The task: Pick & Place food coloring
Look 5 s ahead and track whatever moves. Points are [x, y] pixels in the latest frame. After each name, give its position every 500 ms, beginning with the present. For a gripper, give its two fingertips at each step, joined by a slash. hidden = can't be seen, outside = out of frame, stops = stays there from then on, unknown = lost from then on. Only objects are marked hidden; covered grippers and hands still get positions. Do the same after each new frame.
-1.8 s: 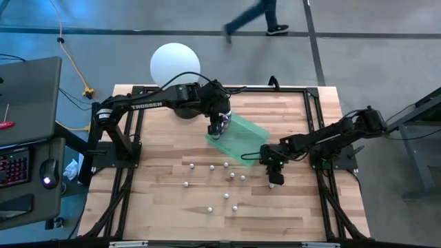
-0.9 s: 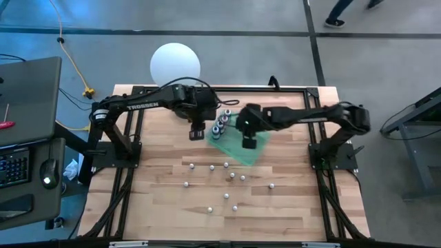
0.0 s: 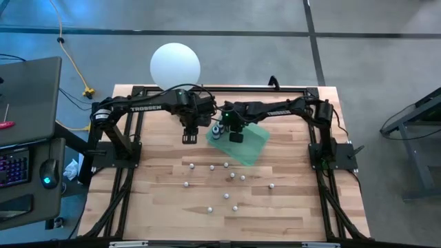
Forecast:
robot's left gripper: [195, 127]/[194, 132] [195, 127]/[194, 132] [196, 127]/[196, 132] [198, 127]/[198, 132] [201, 127]/[201, 131] [204, 129]/[204, 134] [204, 130]/[204, 135] [204, 130]/[204, 135] [194, 143]/[193, 148] [183, 170]/[181, 175] [185, 167]/[183, 172]
robot's right gripper: [232, 127]/[232, 125] [231, 128]/[231, 123] [236, 127]/[236, 122] [264, 164]/[263, 159] [273, 184]/[272, 178] [273, 190]/[272, 184] [272, 190]/[271, 184] [270, 188]/[270, 186] [259, 159]/[259, 156] [242, 137]/[242, 134] [239, 130]/[239, 127]

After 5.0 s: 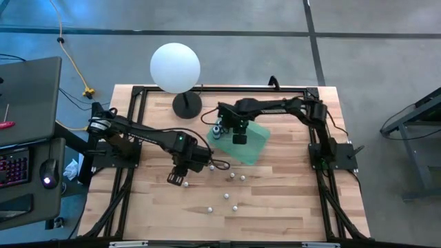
robot's left gripper: [185, 167]/[183, 172] [184, 169]/[182, 174] [184, 169]/[182, 174] [187, 169]/[185, 174] [191, 168]/[190, 173] [189, 165]/[189, 170] [193, 160]/[193, 165] [191, 164]/[191, 169] [191, 164]/[191, 169] [194, 165]/[194, 167] [220, 143]/[220, 146]
robot's right gripper: [239, 130]/[239, 127] [240, 127]/[240, 123] [239, 127]/[240, 123] [245, 126]/[244, 121] [252, 120]/[252, 114] [268, 130]/[269, 126] [264, 140]/[265, 135] [261, 142]/[262, 137] [259, 140]/[259, 136] stops

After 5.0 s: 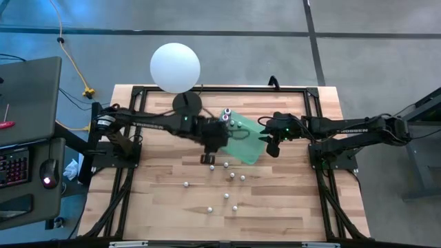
robot's left gripper: [220, 143]/[220, 146] [232, 137]/[231, 140] [232, 133]/[231, 136] [228, 142]/[227, 144] [225, 143]/[224, 146] [225, 142]/[224, 145] [225, 142]/[224, 147] [224, 138]/[223, 143] [218, 147]/[218, 152] [201, 155]/[201, 161] [210, 165]/[209, 171]
robot's right gripper: [259, 138]/[260, 134] [259, 139]/[260, 134] [261, 142]/[262, 137] [261, 142]/[262, 137] [261, 142]/[262, 138] [261, 142]/[262, 138] [261, 142]/[262, 138] [261, 142]/[262, 138] [263, 143]/[264, 139] stops

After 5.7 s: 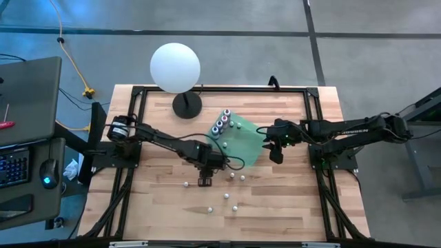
robot's left gripper: [210, 167]/[210, 172] [206, 169]/[206, 175] [203, 170]/[203, 176] [205, 171]/[205, 175] [212, 169]/[212, 171] [227, 135]/[227, 138] [228, 136]/[228, 138] [226, 137]/[226, 139] [227, 136]/[227, 139] [227, 135]/[227, 140] [224, 130]/[224, 135]

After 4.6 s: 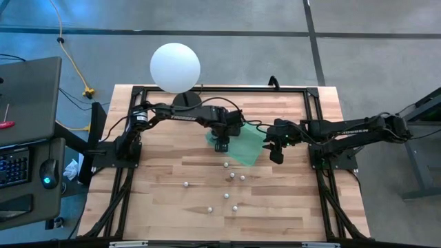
small white-capped food coloring bottle: [243, 178] [243, 178] [243, 178] [243, 178] [243, 178] [244, 177] [245, 177] [245, 159] [243, 134] [244, 127] hidden
robot's left gripper: [227, 135]/[227, 140] [220, 130]/[220, 135] [202, 139]/[202, 145] [185, 139]/[185, 145] [200, 142]/[201, 147] [206, 150]/[206, 155] [206, 149]/[206, 155] [207, 146]/[208, 152] stops
robot's right gripper: [262, 147]/[263, 142] [263, 151]/[263, 147] [250, 170]/[249, 165] [242, 184]/[241, 178] [241, 181]/[240, 176] [248, 179]/[247, 174] [248, 179]/[247, 176] [242, 166]/[242, 163] [241, 131]/[242, 129] [244, 127]/[245, 125] [244, 129]/[246, 124]

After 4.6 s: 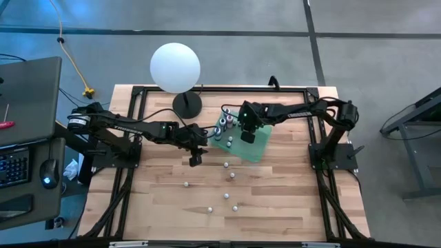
small white-capped food coloring bottle: [232, 176] [232, 176] [232, 176] [232, 176] [232, 175] [232, 174] [234, 145] [234, 134] [234, 134] [234, 134] hidden
robot's right gripper: [244, 127]/[245, 125] [245, 130]/[246, 125] [241, 153]/[240, 148] [230, 178]/[228, 173] [231, 177]/[230, 172] [231, 175]/[230, 173] [236, 133]/[237, 131] [231, 131]/[232, 129] [231, 133]/[231, 130] [231, 134]/[231, 130] [229, 138]/[229, 132]

